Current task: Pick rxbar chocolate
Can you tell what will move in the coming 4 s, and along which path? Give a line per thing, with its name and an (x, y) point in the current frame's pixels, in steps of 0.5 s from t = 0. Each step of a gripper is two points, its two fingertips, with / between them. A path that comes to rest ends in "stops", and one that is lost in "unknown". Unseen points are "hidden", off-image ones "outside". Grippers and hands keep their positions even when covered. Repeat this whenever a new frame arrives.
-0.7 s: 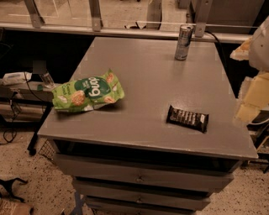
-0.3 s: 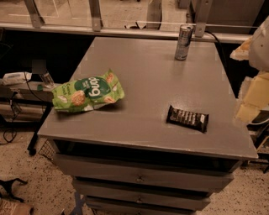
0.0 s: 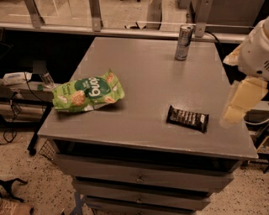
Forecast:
black chocolate RXBAR: (187, 119) (187, 119) (187, 119) (187, 119) (187, 119) (187, 119) (188, 118) (190, 114) (195, 106)
robot gripper: (225, 125)/(224, 62) (203, 132)/(207, 77) (187, 138)/(194, 87) (179, 140)/(187, 93) (180, 138)/(190, 97) (183, 135)/(191, 99) (184, 129)/(190, 104) (185, 121)/(189, 105) (190, 113)/(194, 97)

